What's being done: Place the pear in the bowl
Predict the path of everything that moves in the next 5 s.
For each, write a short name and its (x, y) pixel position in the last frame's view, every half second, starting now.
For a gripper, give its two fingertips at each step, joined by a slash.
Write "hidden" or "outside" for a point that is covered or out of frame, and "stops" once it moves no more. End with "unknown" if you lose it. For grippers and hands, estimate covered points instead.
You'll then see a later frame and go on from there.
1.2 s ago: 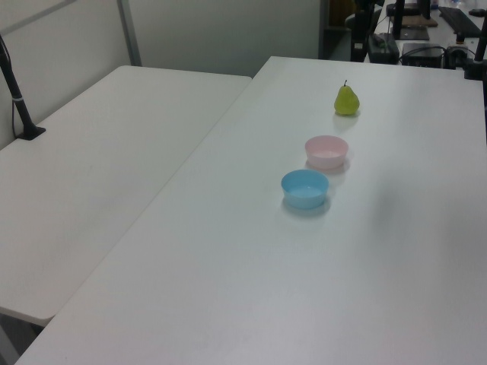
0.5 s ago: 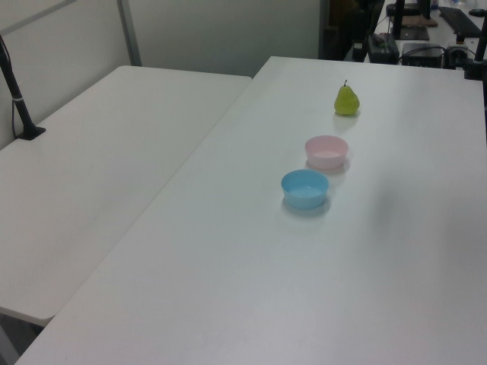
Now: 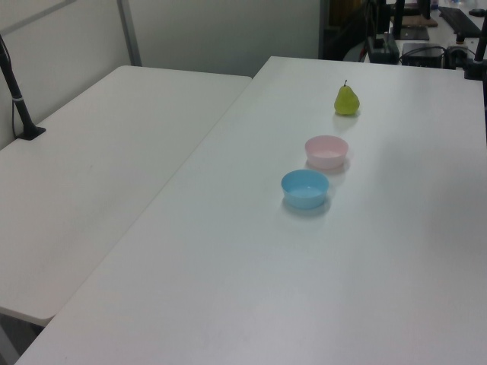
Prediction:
green pear: (347, 102) (347, 102) (347, 102) (347, 102) (346, 95) (345, 69) (340, 51) (334, 67) (328, 92) (328, 118) (327, 132)
gripper: (370, 37)/(377, 48) (348, 62)/(348, 77) (350, 88)/(348, 103) (348, 101)/(347, 113) (347, 97)/(346, 109) (347, 68)/(345, 79) (344, 51)/(341, 60) (337, 61)/(335, 69) (330, 95)/(328, 104) (331, 119)/(329, 129) (329, 133)/(327, 144)

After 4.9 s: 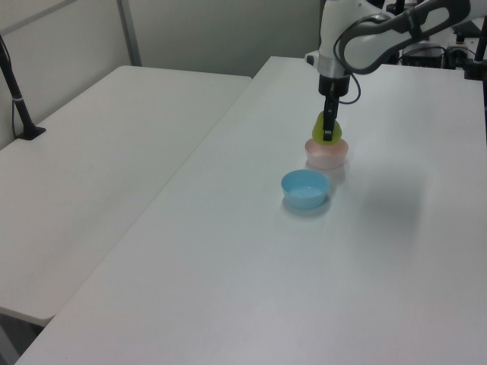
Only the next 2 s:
green pear: (326, 129) (328, 139) (330, 145) stops
gripper: (329, 129)/(327, 141) (330, 138)/(328, 150) (330, 133)/(327, 150) (331, 101)/(325, 117) (355, 53)/(350, 66)

